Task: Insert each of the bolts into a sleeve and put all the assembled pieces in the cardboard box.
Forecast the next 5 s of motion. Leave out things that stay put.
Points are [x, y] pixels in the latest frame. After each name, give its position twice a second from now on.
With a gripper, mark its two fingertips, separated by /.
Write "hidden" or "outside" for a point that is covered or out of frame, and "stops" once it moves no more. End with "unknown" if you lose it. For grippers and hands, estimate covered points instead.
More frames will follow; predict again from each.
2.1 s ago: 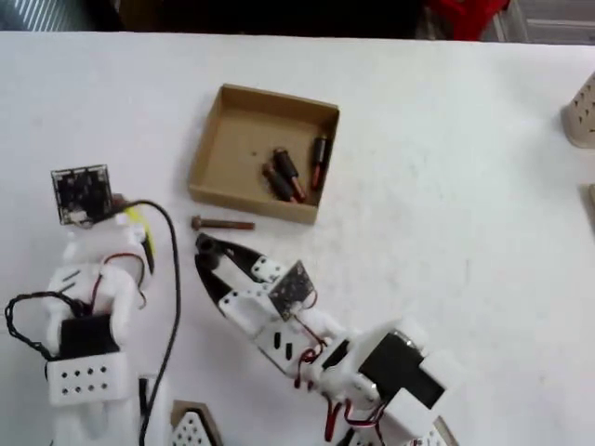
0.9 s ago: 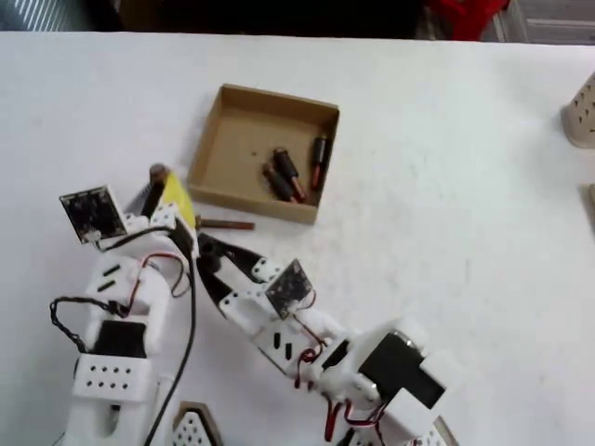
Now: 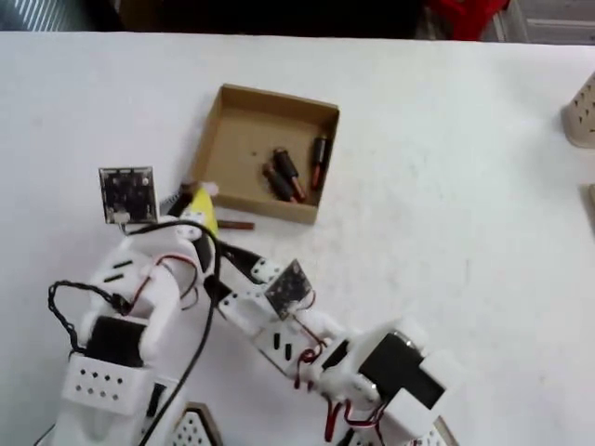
rusty bolt: [189, 203] [183, 197] [194, 214] [200, 224] [200, 225] [201, 226] [204, 229] [213, 236] [222, 242] [227, 243] [250, 229]
black sleeve: [210, 256] [213, 257] hidden hidden hidden hidden [216, 257] [220, 253] [223, 248] [227, 246] [250, 230]
left gripper: [185, 191]/[201, 189] [176, 185]/[192, 182] [185, 201]/[201, 198] [186, 209]/[208, 207] [173, 207]/[212, 205] [161, 204]/[216, 204] [139, 204]/[203, 197] [102, 206]/[165, 183] [65, 209]/[127, 169] [72, 213]/[121, 184] [101, 235]/[127, 224]
right gripper: [199, 259]/[215, 242] [203, 261]/[218, 244] [203, 261]/[218, 244] [203, 261]/[218, 244] [203, 262]/[218, 244] [203, 262]/[219, 244] [205, 260]/[221, 243] [209, 255]/[226, 238] [212, 250]/[231, 234] [216, 247]/[235, 231] [239, 230]/[259, 217]

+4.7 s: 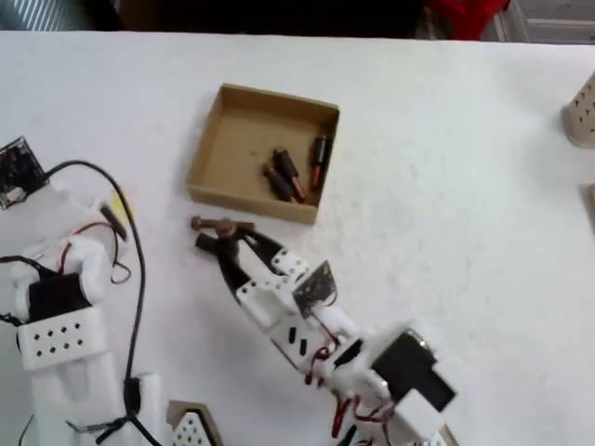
rusty bolt: [228, 242] [265, 219] [277, 204] [289, 188] [301, 173] stops
black sleeve: [228, 245] [265, 220] [276, 202] [287, 183] [298, 164] stops
left gripper: [79, 216]/[123, 192] [115, 247]/[130, 245] [117, 254]/[131, 252] [118, 261]/[132, 260] [119, 269]/[133, 267] stops
right gripper: [218, 246]/[236, 230] [254, 219]/[274, 208] [267, 203]/[286, 195] [280, 188]/[298, 181] [293, 172]/[310, 167] [290, 168]/[317, 164] [293, 183]/[317, 176] [256, 228]/[278, 213] [218, 273]/[240, 251] [213, 263]/[232, 245] [208, 254]/[224, 239]

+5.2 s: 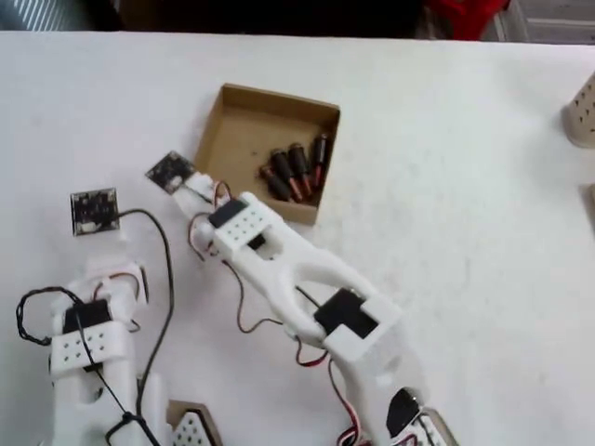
rusty bolt: hidden hidden [223, 223] [223, 223] [223, 223] [223, 223] [223, 223] [223, 223] [223, 223] [224, 233] [226, 243]
left gripper: [115, 266]/[129, 264] [115, 266]/[129, 264] [115, 266]/[129, 264] [115, 266]/[129, 264] [115, 266]/[129, 264] [140, 256]/[163, 255] [170, 243]/[205, 244] [196, 225]/[233, 229] [202, 219]/[235, 224] [211, 226]/[229, 232] [211, 239]/[225, 246]
right gripper: [205, 250]/[221, 237] [244, 263]/[259, 250] [282, 275]/[296, 263] [290, 278]/[304, 266] [291, 278]/[305, 266] [299, 275]/[313, 263] [309, 271]/[324, 260] [315, 269]/[330, 258] stops

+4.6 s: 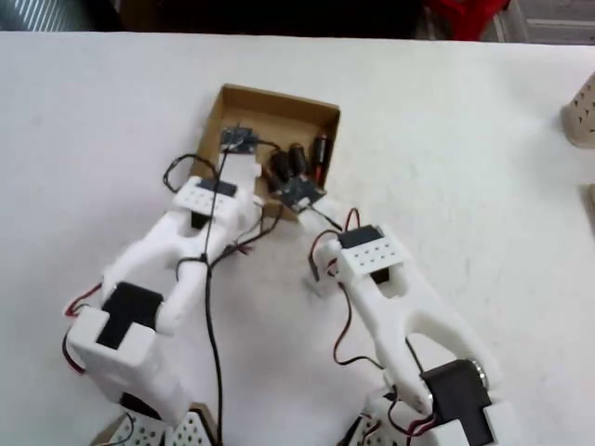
rusty bolt: [224, 235] [227, 244] [229, 253] [226, 246] [232, 223] [232, 223] [232, 224] [224, 231] [212, 241] [197, 247] [176, 238]
left gripper: [213, 228]/[228, 234] [210, 242]/[224, 249] [203, 256]/[217, 264] [179, 251]/[205, 265] [174, 210]/[204, 213] [191, 214]/[233, 211] [197, 222]/[233, 209] [198, 227]/[226, 213] [196, 228]/[216, 222] [189, 228]/[204, 228] [165, 222]/[180, 220]
right gripper: [315, 269]/[330, 258] [315, 269]/[330, 258] [315, 269]/[330, 258] [315, 269]/[330, 258] [315, 269]/[330, 258] [315, 269]/[330, 258] [315, 269]/[330, 258] [314, 270]/[329, 260] [311, 274]/[326, 263] [304, 273]/[319, 263] [274, 259]/[290, 247]

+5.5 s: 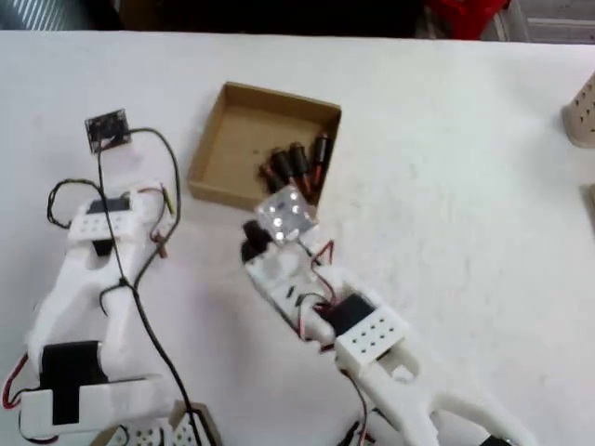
rusty bolt: [154, 230] [155, 227] [153, 217] [159, 183] [191, 169] [193, 177] [215, 199] [215, 199] [214, 205] [214, 218] [215, 235]
black sleeve: [255, 236] [231, 224] [221, 231] [217, 238] [217, 238] [217, 238] hidden hidden hidden hidden [217, 244]
left gripper: [142, 216]/[157, 212] [142, 216]/[157, 212] [141, 203]/[156, 199] [151, 171]/[165, 166] [188, 156]/[204, 152] [189, 164]/[206, 163] [211, 186]/[229, 185] [210, 187]/[228, 185] [208, 194]/[226, 192] [204, 205]/[237, 212] [195, 213]/[260, 233]
right gripper: [244, 245]/[262, 231] [220, 228]/[238, 216] [209, 234]/[229, 222] [205, 242]/[225, 230] [205, 242]/[225, 230] [205, 242]/[225, 230] [205, 242]/[225, 230] [205, 244]/[225, 233] stops

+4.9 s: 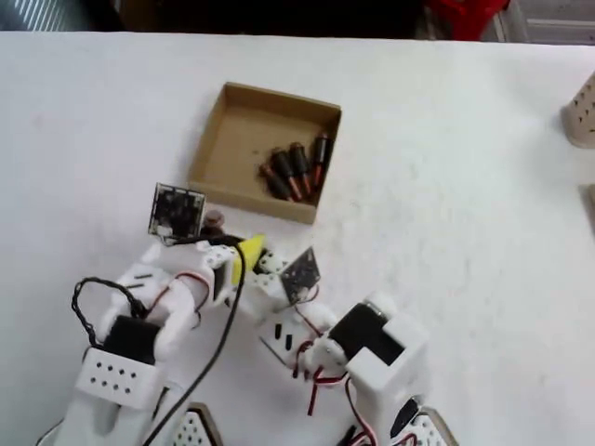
rusty bolt: [215, 234] [215, 237] [216, 240] [217, 243] [247, 218] [278, 192] [293, 185] [303, 182] [311, 180] stops
black sleeve: [217, 244] [217, 245] [217, 245] [217, 245] [247, 219] [278, 193] [293, 184] [304, 180] [312, 177] stops
left gripper: [198, 213]/[264, 235] [182, 214]/[242, 227] [166, 215]/[219, 219] [150, 216]/[197, 211] [146, 242]/[178, 238] [142, 267]/[160, 264] [142, 280]/[157, 278] [143, 290]/[158, 288] [144, 297]/[159, 296] stops
right gripper: [205, 247]/[225, 235] [205, 247]/[225, 235] [205, 247]/[226, 236] [205, 247]/[226, 236] [236, 222]/[257, 212] [266, 197]/[288, 187] [282, 188]/[303, 180] [293, 183]/[313, 178] [304, 178]/[325, 175] [329, 208]/[365, 203] [354, 252]/[370, 249]

